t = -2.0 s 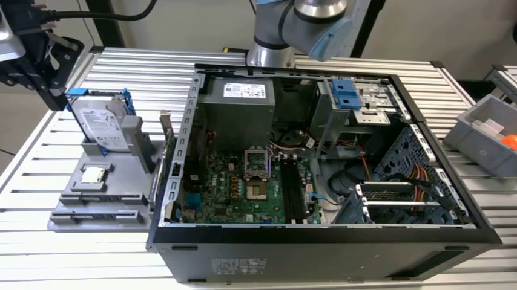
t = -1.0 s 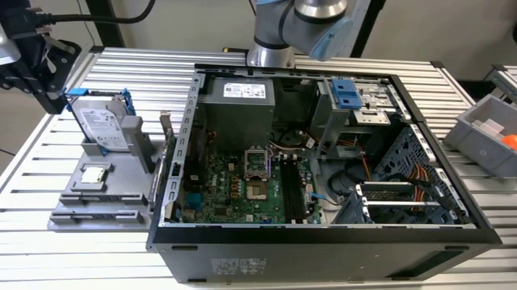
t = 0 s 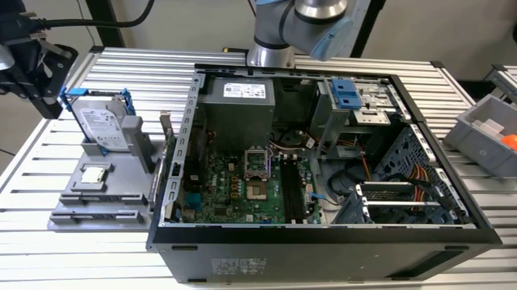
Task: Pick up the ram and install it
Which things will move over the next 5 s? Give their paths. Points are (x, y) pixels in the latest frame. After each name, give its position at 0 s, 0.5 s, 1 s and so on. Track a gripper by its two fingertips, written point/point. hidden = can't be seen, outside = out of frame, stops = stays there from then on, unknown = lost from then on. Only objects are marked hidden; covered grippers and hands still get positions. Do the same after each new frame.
gripper: (54, 115)/(54, 115) (51, 119)/(51, 119) (49, 123)/(49, 123) (47, 126)/(47, 126) stops

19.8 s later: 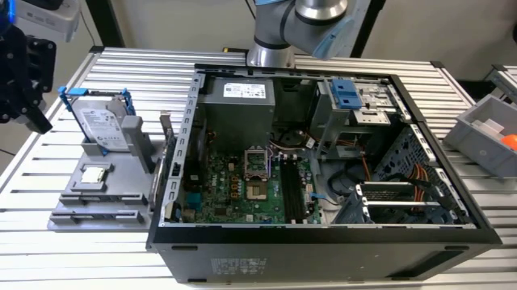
gripper: (41, 129)/(41, 130) (41, 130)/(41, 130) (40, 130)/(40, 130) (40, 130)/(40, 130) (39, 130)/(39, 130) (39, 130)/(39, 130) (39, 131)/(39, 131) (39, 131)/(39, 131) (39, 131)/(39, 131) (39, 131)/(39, 131) (47, 99)/(17, 152)

